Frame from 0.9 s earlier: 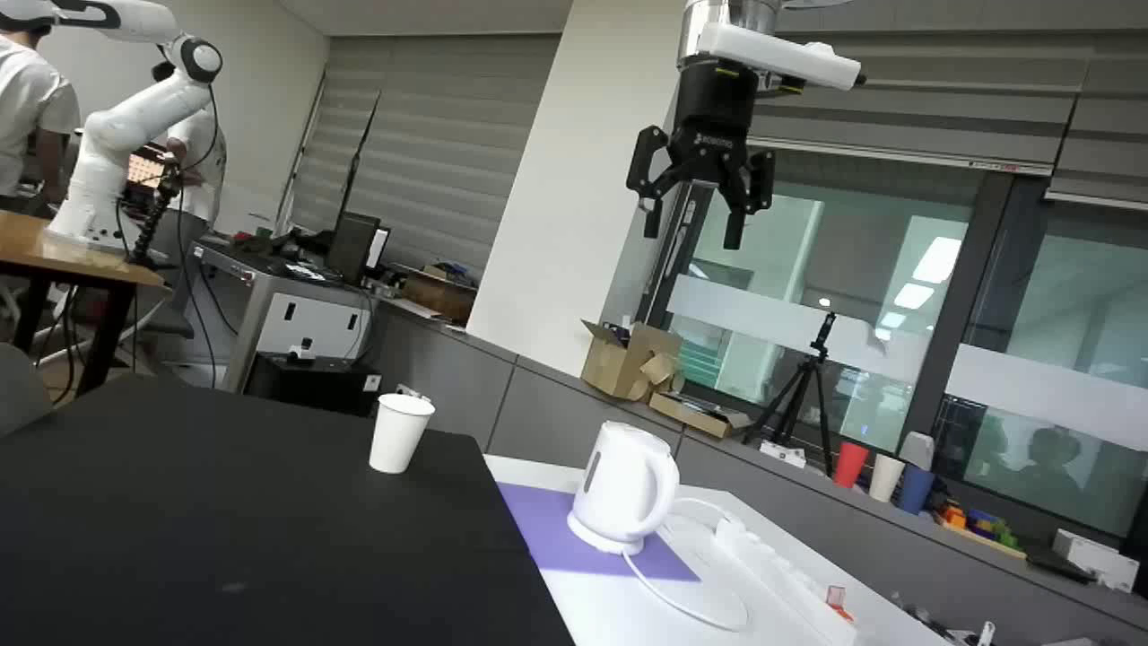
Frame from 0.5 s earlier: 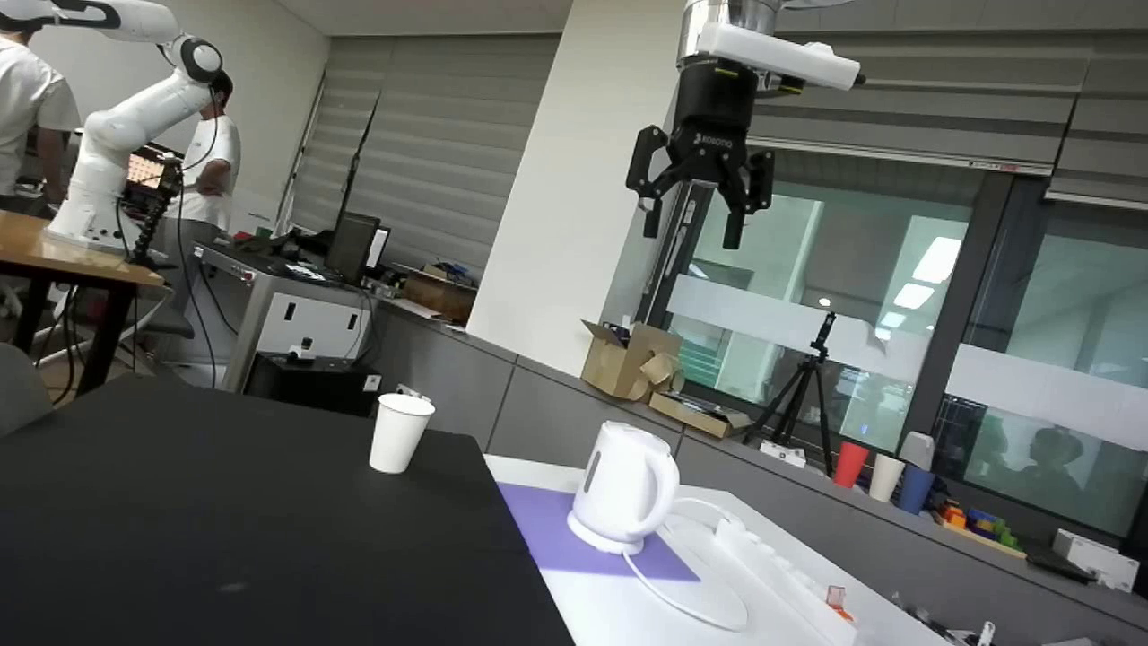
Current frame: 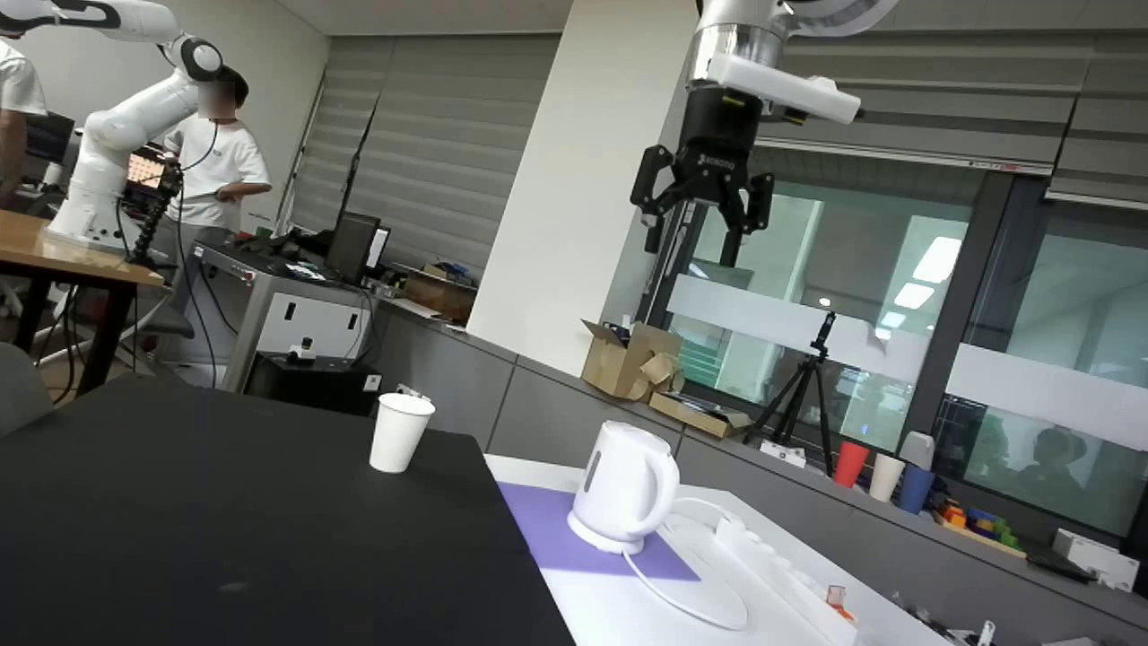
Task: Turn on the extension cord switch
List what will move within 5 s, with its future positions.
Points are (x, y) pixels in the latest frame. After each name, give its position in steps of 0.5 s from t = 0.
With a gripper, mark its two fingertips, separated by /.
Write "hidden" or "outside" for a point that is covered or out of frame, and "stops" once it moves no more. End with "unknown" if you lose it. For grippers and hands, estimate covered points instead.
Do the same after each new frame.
gripper: (722, 267)/(654, 255) (737, 380)/(710, 370) (761, 469)/(760, 469) (804, 526)/(804, 526) (818, 535)/(817, 535) (821, 541)/(821, 541) (846, 583)/(846, 583) (844, 600)/(844, 600) stops

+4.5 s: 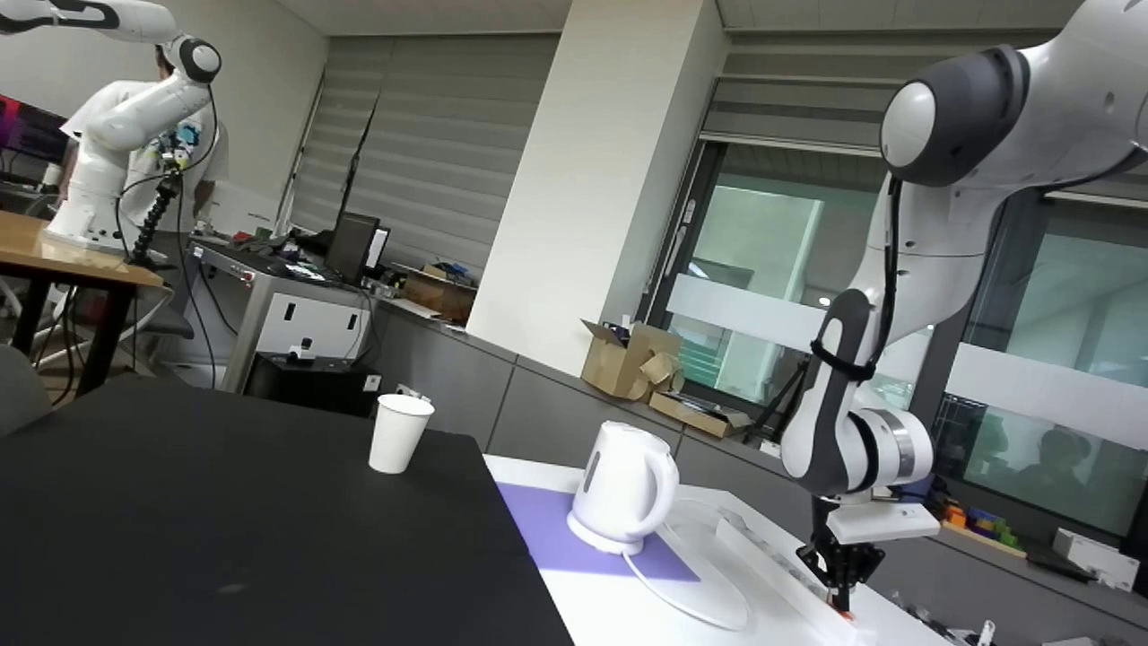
gripper: (842, 605)/(841, 605) (841, 600)/(841, 600) (843, 603)/(843, 603) (842, 608)/(842, 608) (844, 613)/(844, 613) (847, 612)/(847, 612) (855, 614)/(855, 614) (860, 617)/(860, 617) (851, 613)/(851, 613) (819, 575)/(819, 575) (818, 526)/(818, 526)

